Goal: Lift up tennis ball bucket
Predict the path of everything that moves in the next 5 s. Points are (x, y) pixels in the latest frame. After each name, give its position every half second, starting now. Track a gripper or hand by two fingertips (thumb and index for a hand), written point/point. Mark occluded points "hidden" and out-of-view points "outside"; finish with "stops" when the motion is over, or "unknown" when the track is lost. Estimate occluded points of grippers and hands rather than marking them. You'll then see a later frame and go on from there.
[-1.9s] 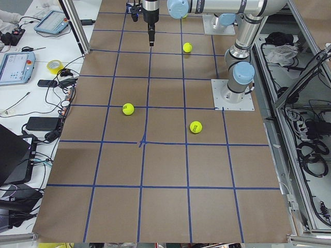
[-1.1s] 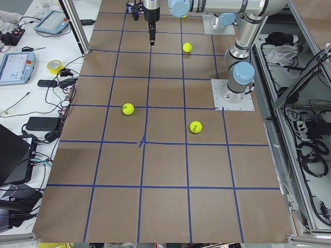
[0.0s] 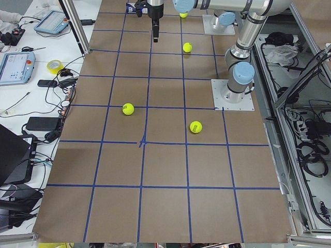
white and blue tennis ball can: (139, 9) (139, 9) (139, 9) (139, 9) (139, 9) (139, 9) (139, 9) (139, 9) (138, 6) (135, 12) (132, 19)
robot's left gripper: (156, 43)/(155, 33) (156, 44)/(155, 34) (155, 45)/(154, 35) (154, 46)/(153, 36) (154, 46)/(153, 36) (154, 46)/(153, 36) (154, 47)/(154, 37) (154, 47)/(153, 37) (154, 47)/(153, 37) (154, 47)/(153, 37) (153, 50)/(152, 40)
robot's right gripper: outside outside outside outside outside (139, 9)/(139, 2) (139, 13)/(139, 7) (139, 14)/(139, 8) (138, 11)/(138, 6) (136, 13)/(135, 7) (133, 23)/(132, 16)

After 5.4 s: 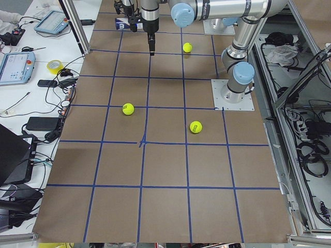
white and blue tennis ball can: (130, 24) (130, 34) (130, 44) (131, 53) (133, 60) stops
robot's left gripper: (152, 56)/(151, 46) (152, 59)/(151, 48) (153, 61)/(151, 49) (153, 62)/(151, 51) (153, 62)/(151, 51) (152, 64)/(150, 52) (150, 61)/(148, 49) (141, 62)/(139, 48) (133, 68)/(132, 54) (131, 72)/(130, 59) (133, 72)/(131, 59)
robot's right gripper: (132, 33)/(129, 26) (134, 44)/(128, 38) (135, 50)/(127, 45) (136, 55)/(126, 53) (138, 62)/(128, 61) (139, 60)/(127, 59) (138, 50)/(125, 48) (135, 24)/(122, 19) outside outside outside

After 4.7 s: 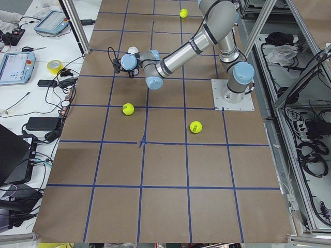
white and blue tennis ball can: (133, 60) (133, 60) (133, 60) (130, 58) (128, 56) (127, 55) (127, 54) (126, 53) (128, 54) stops
person's hand: outside outside (16, 8)/(18, 6) (20, 9)/(22, 7) (23, 9)/(25, 9) stops
robot's left gripper: (132, 73)/(130, 60) (133, 71)/(131, 58) (134, 69)/(132, 57) (132, 64)/(132, 61) (126, 55)/(125, 54) (121, 43)/(121, 43) (125, 43)/(125, 43) (128, 45)/(128, 45) (130, 46)/(130, 46) (128, 45)/(132, 37) (128, 35)/(132, 25)

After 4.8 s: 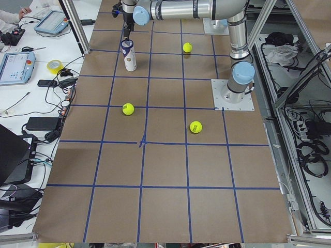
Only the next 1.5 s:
robot's left gripper: (128, 38)/(132, 29) (131, 35)/(134, 25) (141, 42)/(142, 31) (149, 45)/(149, 34)

